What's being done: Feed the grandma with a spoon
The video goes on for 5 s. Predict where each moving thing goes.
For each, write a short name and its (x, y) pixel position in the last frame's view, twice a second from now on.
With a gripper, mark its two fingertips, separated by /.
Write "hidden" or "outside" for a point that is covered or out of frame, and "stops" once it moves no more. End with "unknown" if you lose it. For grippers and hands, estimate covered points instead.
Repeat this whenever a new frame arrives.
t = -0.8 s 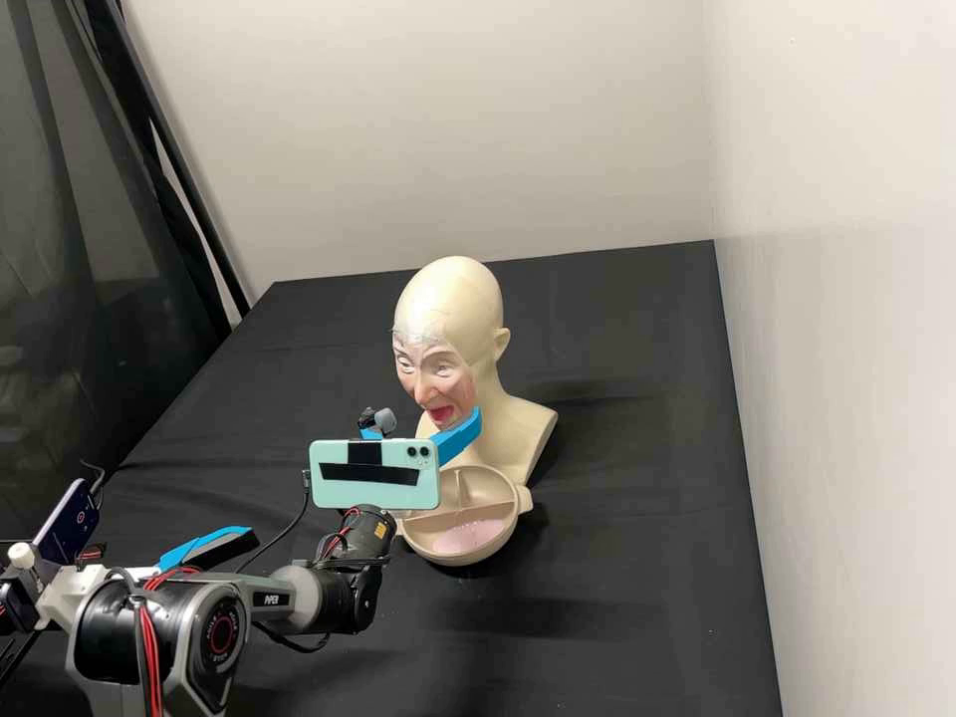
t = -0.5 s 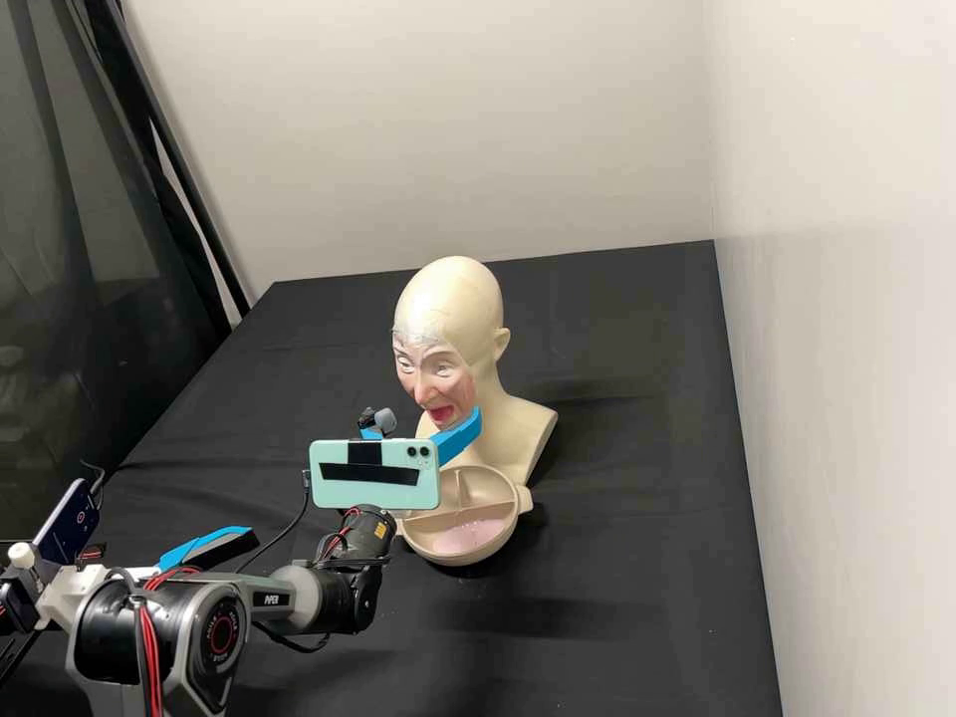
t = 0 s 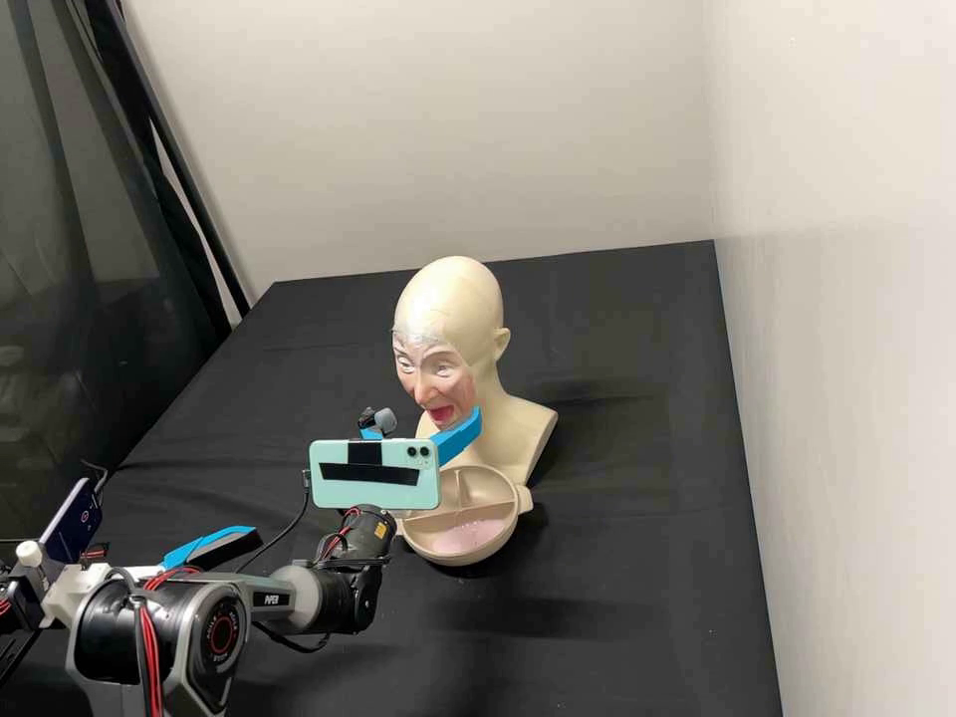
left gripper: (260, 533)/(248, 614) (277, 509)/(268, 592) (286, 492)/(279, 578) (287, 490)/(281, 577) (288, 493)/(283, 582) (287, 495)/(282, 585) (285, 496)/(280, 586) (285, 498)/(279, 590) (285, 501)/(278, 594) stops
right gripper: (369, 409)/(476, 408) (369, 409)/(476, 408) (369, 409)/(476, 408) (373, 414)/(481, 415) (378, 436)/(487, 440) (385, 456)/(493, 463) (394, 461)/(491, 469) (404, 463)/(482, 469) (414, 469)/(474, 473) (424, 495)/(472, 494) (448, 508)/(478, 510)

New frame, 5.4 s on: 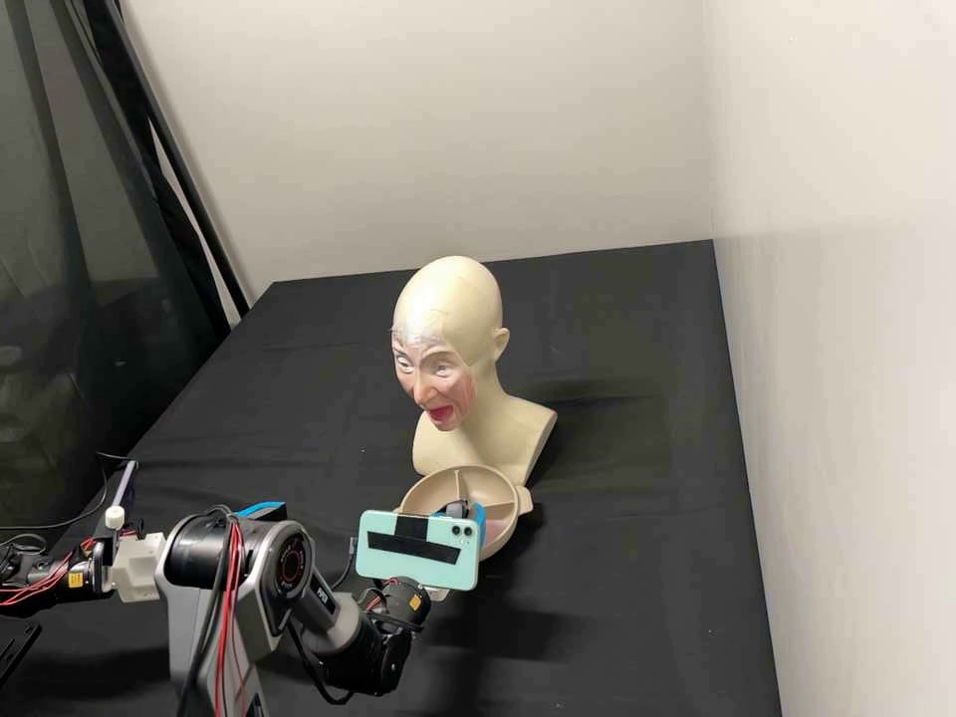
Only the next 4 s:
right gripper: (456, 502)/(476, 503) (460, 498)/(478, 499) (455, 483)/(472, 484) (449, 461)/(467, 462) (444, 428)/(461, 430) (432, 411)/(450, 413) (430, 404)/(448, 405) (427, 397)/(445, 399) (426, 391)/(444, 393)

